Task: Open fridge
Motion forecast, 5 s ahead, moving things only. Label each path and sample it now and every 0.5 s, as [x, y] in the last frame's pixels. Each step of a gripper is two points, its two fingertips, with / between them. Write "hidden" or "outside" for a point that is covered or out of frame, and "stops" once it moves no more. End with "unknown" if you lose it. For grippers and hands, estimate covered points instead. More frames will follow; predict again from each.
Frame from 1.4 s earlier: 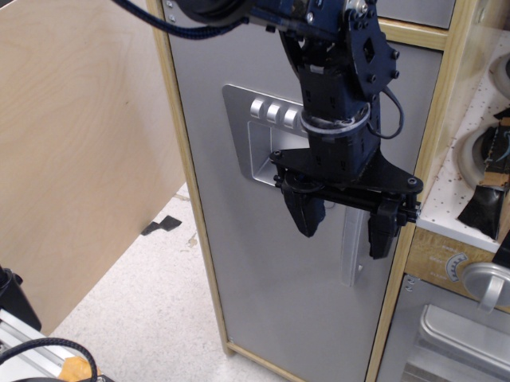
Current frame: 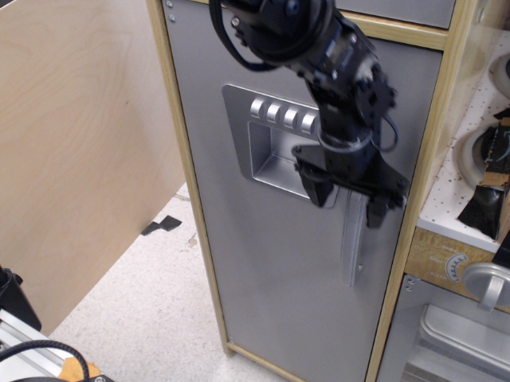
grey toy fridge door: [297, 199] [297, 199] [296, 201] [284, 212] [282, 213] [283, 213] [283, 213] [282, 213] [266, 219] [245, 225] [210, 231]
black robot gripper: [320, 206]/[373, 228] [333, 207]/[369, 221] [335, 214]/[361, 223] [306, 240]/[332, 249] [319, 293]/[373, 310] [374, 308]/[442, 337] [402, 269]/[464, 301] [407, 232]/[462, 265] [364, 250]/[424, 285] [322, 274]/[388, 310] [265, 281]/[326, 316]

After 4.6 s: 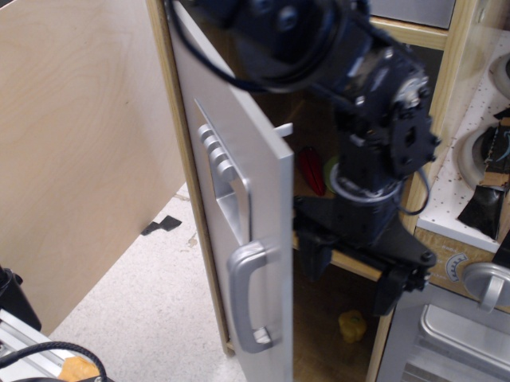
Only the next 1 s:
grey toy fridge door: [241, 227] [202, 232] [162, 237]
black robot gripper: [313, 279]/[381, 315] [253, 282]/[312, 316] [192, 286]/[243, 318]

